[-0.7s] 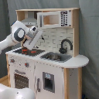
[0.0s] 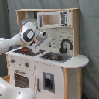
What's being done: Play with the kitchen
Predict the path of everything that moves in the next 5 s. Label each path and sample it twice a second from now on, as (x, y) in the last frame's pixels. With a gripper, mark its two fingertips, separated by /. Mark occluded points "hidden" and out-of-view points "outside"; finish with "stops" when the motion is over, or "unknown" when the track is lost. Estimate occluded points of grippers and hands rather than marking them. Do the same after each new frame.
small steel pot: (54, 57) (54, 57) (54, 57) (54, 57) (54, 57) (55, 56) (55, 55) (50, 51) (44, 47) (40, 45) (35, 44)
gripper: (50, 48)/(43, 54) (53, 53)/(46, 58) (55, 56)/(47, 60) (53, 57)/(45, 60) (49, 59)/(49, 59) (48, 56)/(48, 56) (48, 55)/(48, 55) (43, 52)/(43, 52) (38, 47)/(38, 47) (34, 46)/(34, 46) (29, 45)/(29, 45)

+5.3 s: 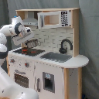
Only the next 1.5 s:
small steel pot: (32, 44) (30, 45) (27, 46) (25, 47)
gripper: (27, 45)/(27, 45) (25, 44)/(25, 44) (21, 45)/(21, 45) (21, 47)/(17, 49)

